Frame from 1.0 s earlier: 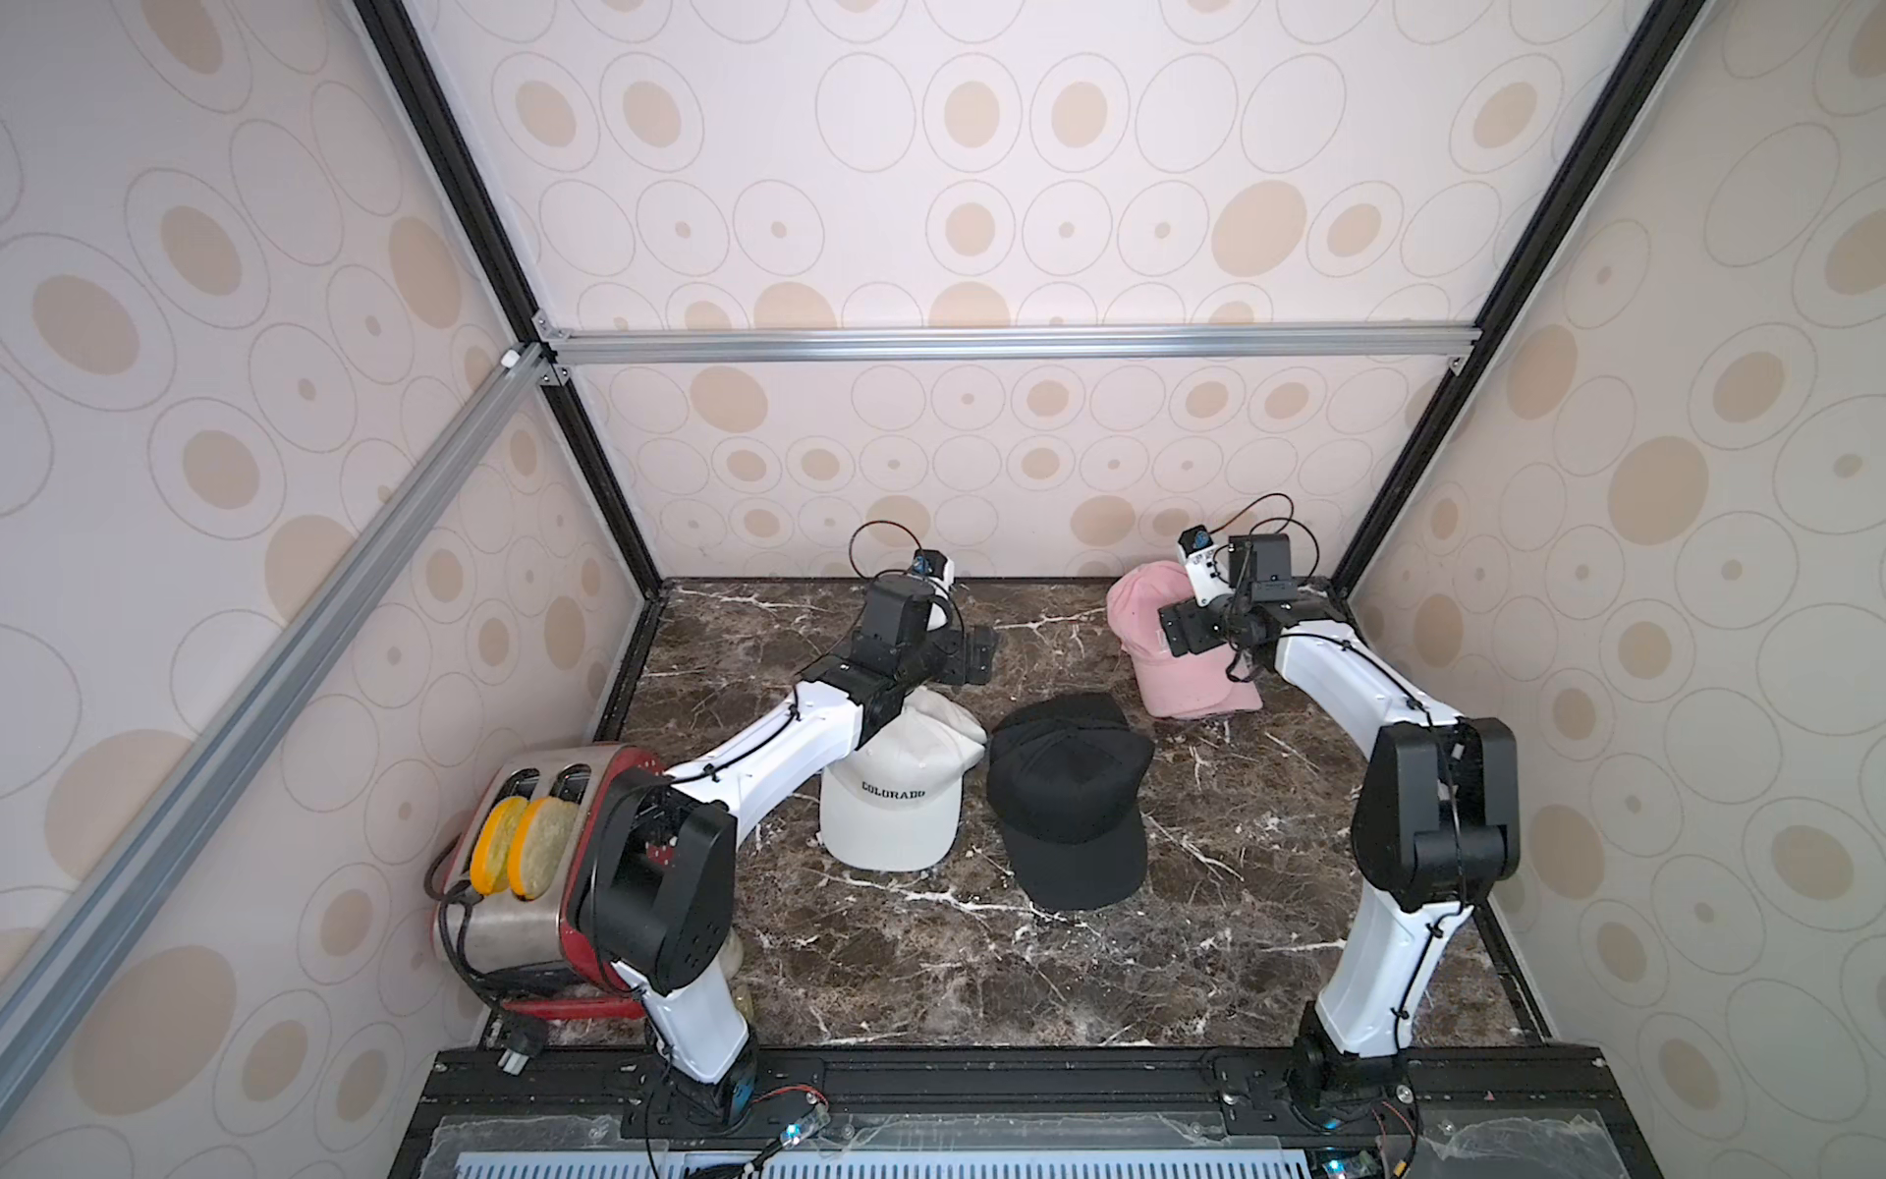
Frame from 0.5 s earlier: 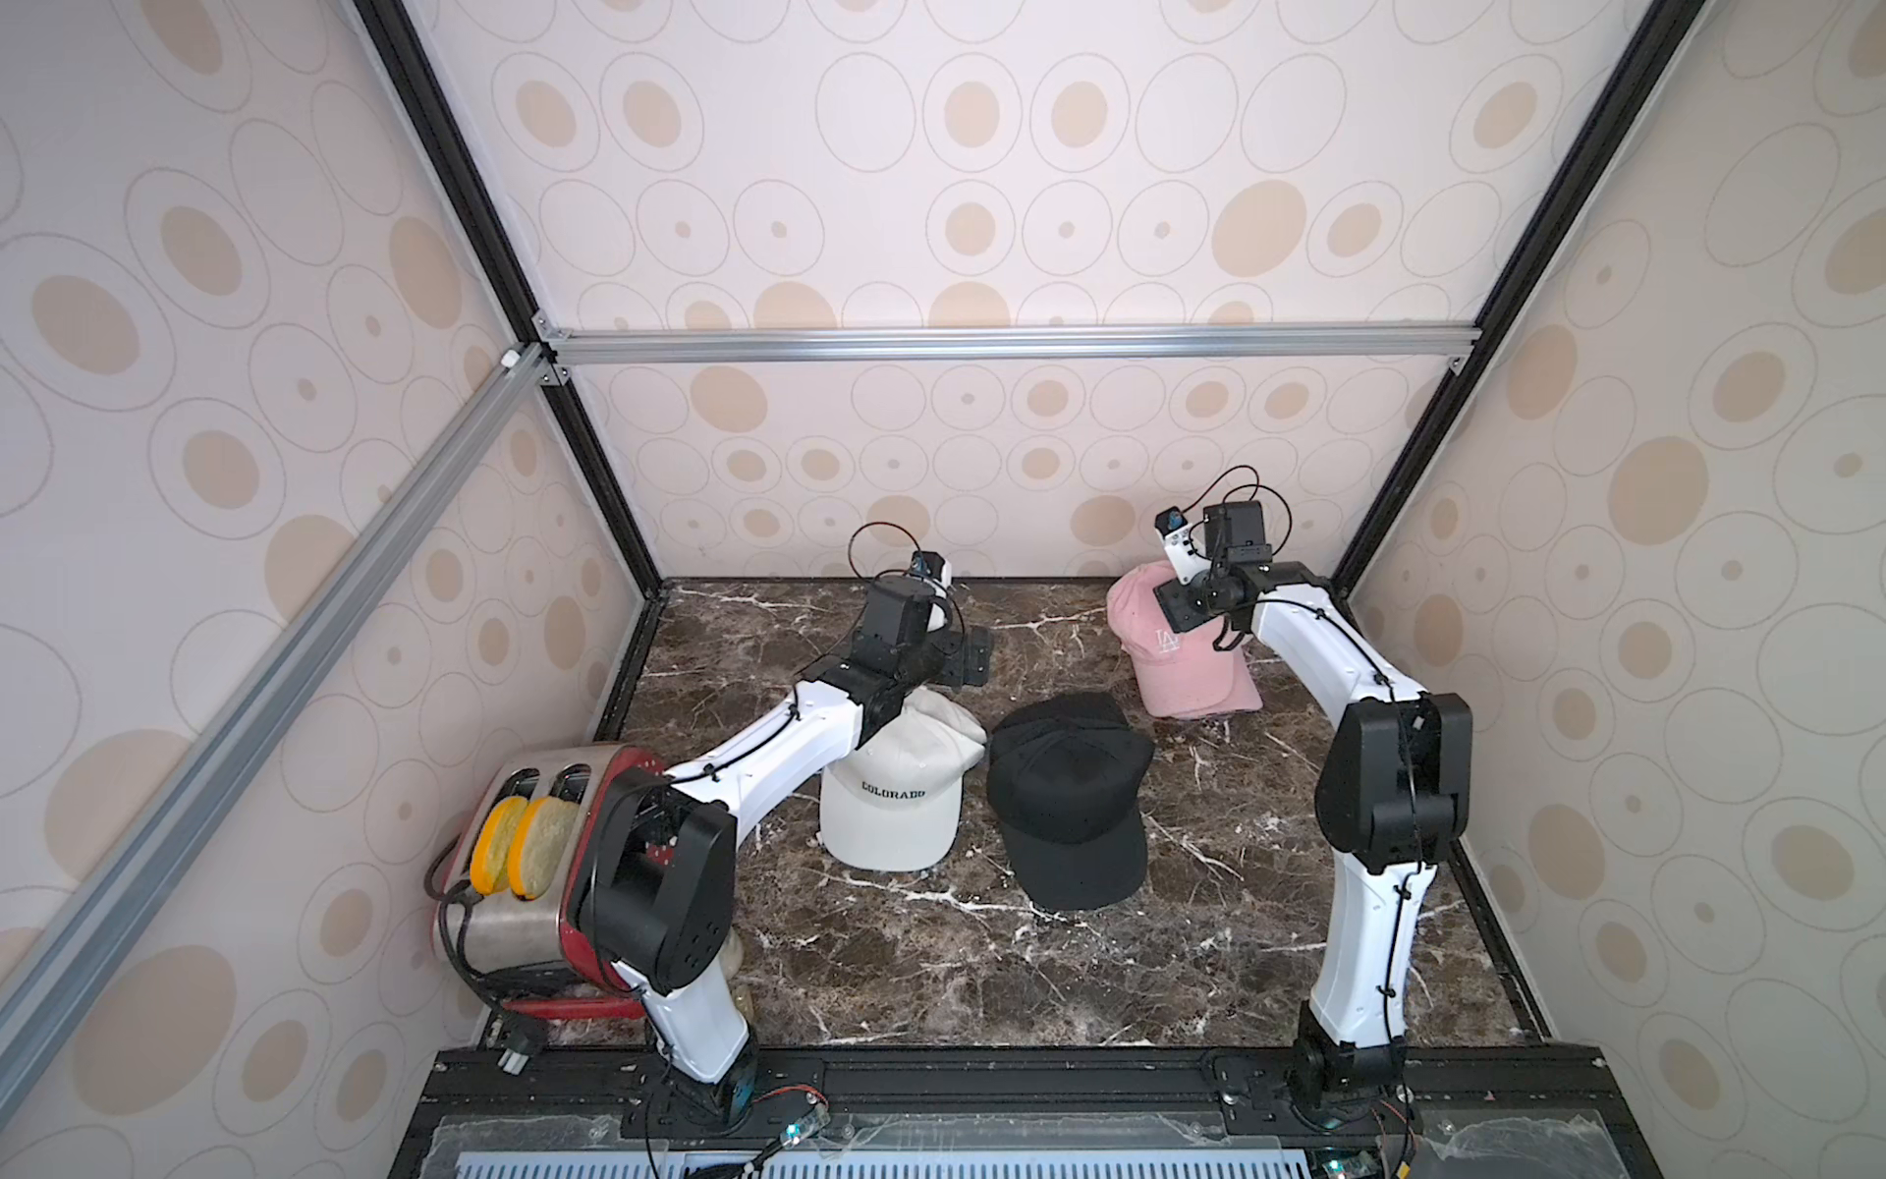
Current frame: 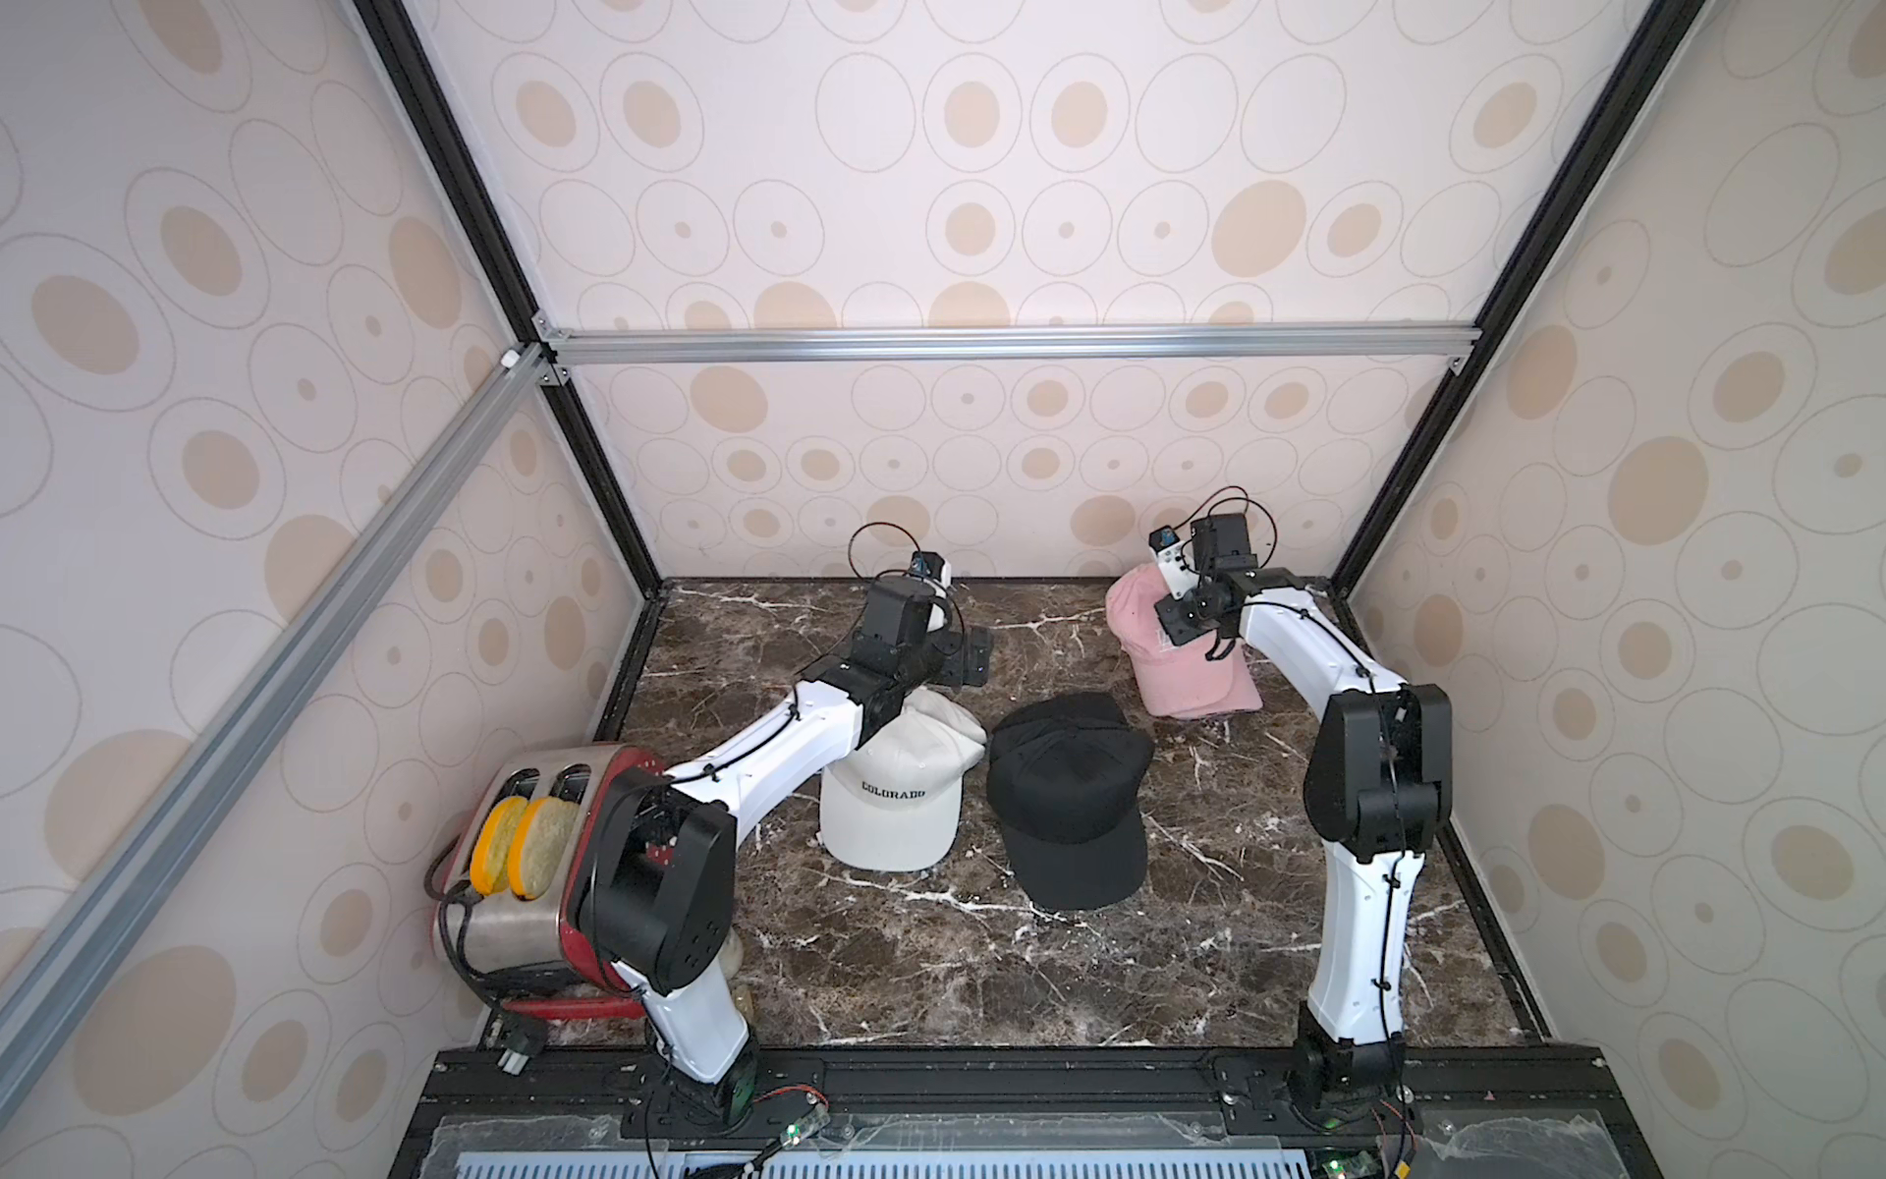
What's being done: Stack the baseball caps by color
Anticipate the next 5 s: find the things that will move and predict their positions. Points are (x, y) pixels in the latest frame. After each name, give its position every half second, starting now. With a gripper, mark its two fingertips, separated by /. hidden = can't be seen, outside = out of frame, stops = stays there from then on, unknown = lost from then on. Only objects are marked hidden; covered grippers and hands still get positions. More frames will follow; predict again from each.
robot's right gripper: (1174, 616)/(1183, 611) (1180, 600)/(1182, 599) (1229, 599)/(1232, 599) (1213, 626)/(1215, 626) (1216, 643)/(1221, 643) (1216, 639)/(1242, 639) (1194, 599)/(1247, 592) (1170, 592)/(1221, 591) (1181, 596)/(1236, 598) (1170, 599)/(1223, 606) (1157, 595)/(1206, 606)

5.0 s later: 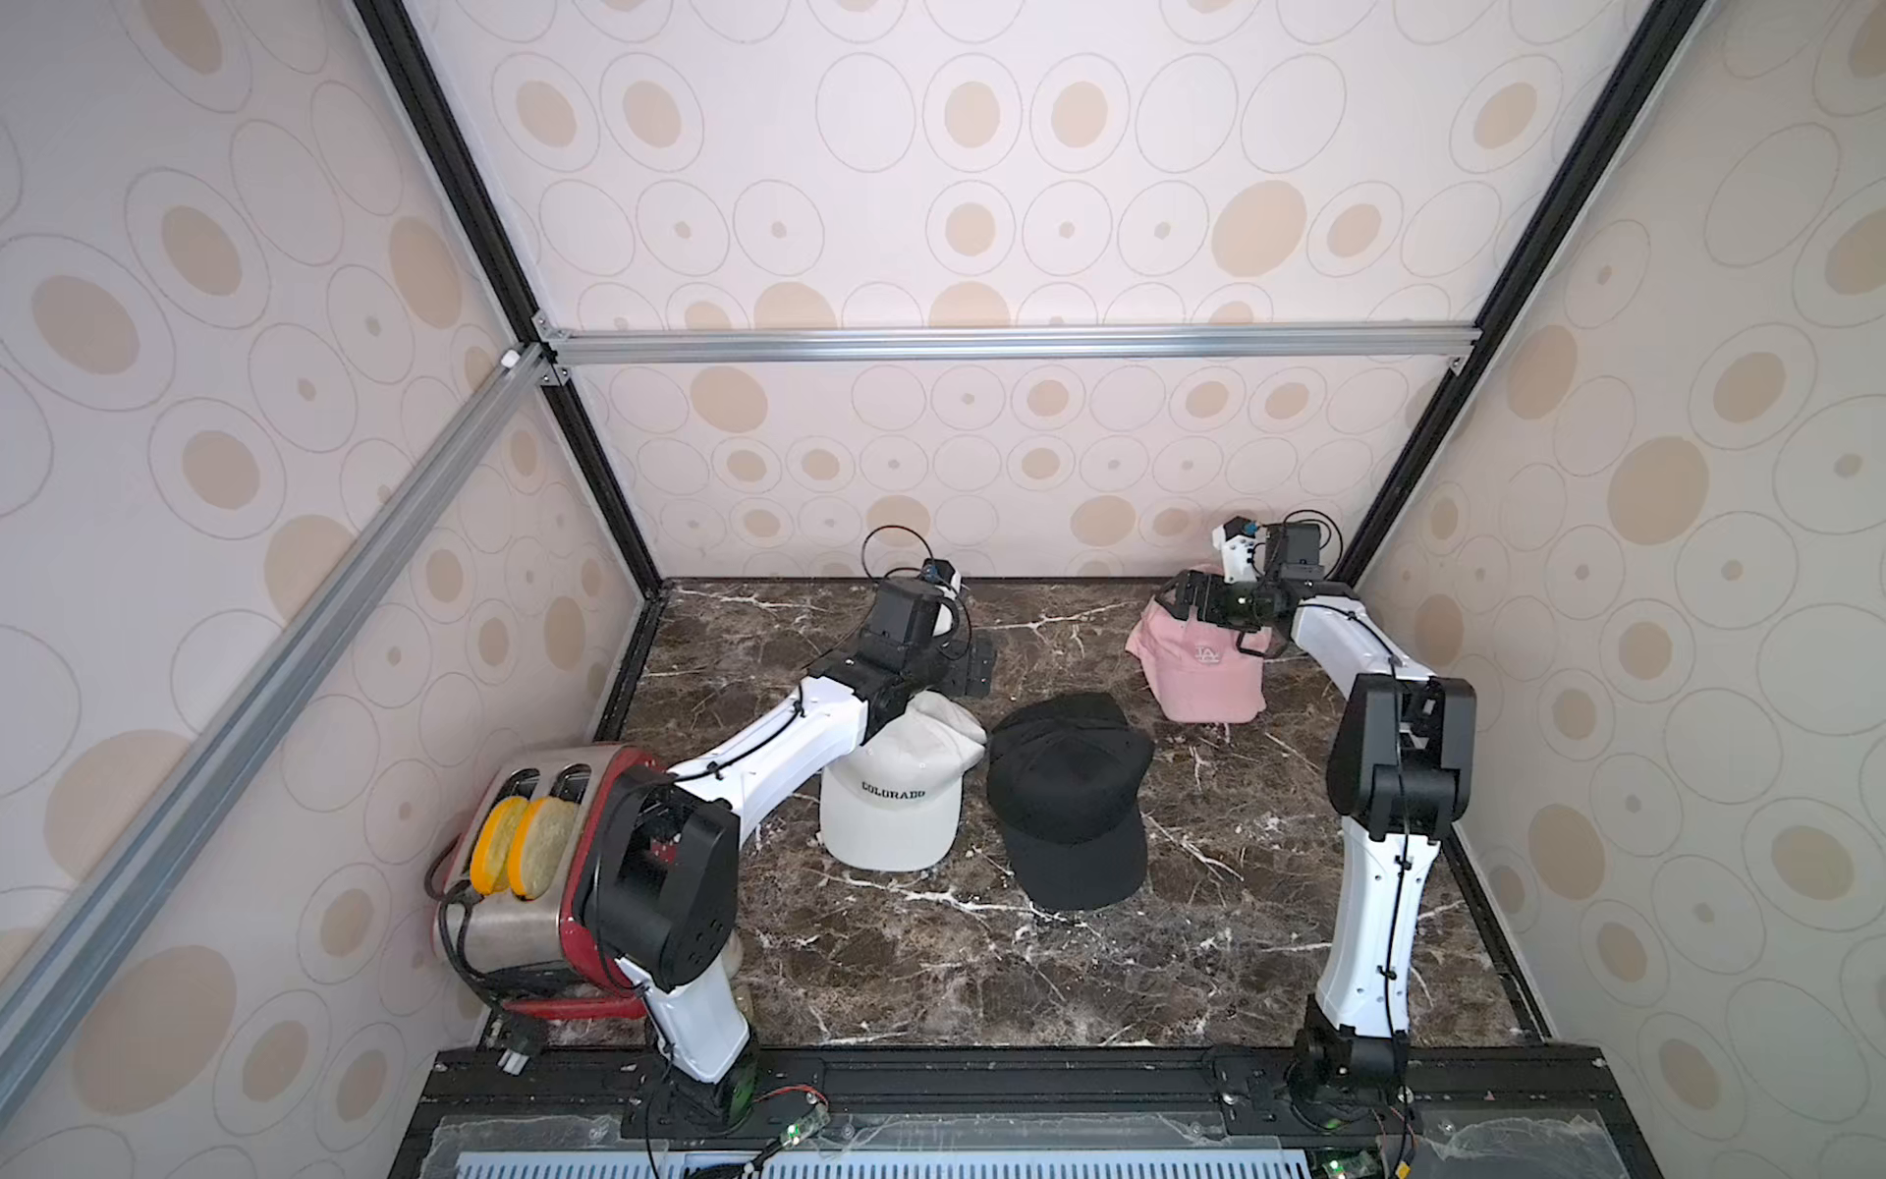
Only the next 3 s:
robot's left gripper: (926, 642)/(994, 655) (926, 643)/(995, 656) (928, 642)/(996, 657) (861, 619)/(938, 629) (721, 689)/(798, 694) (701, 746)/(774, 746) (706, 749)/(779, 744)
robot's right gripper: (1157, 595)/(1206, 606) (1153, 566)/(1200, 578) (1153, 586)/(1202, 598) (1213, 610)/(1280, 623) (1287, 659)/(1368, 680) (1311, 720)/(1398, 740) (1294, 751)/(1378, 770)

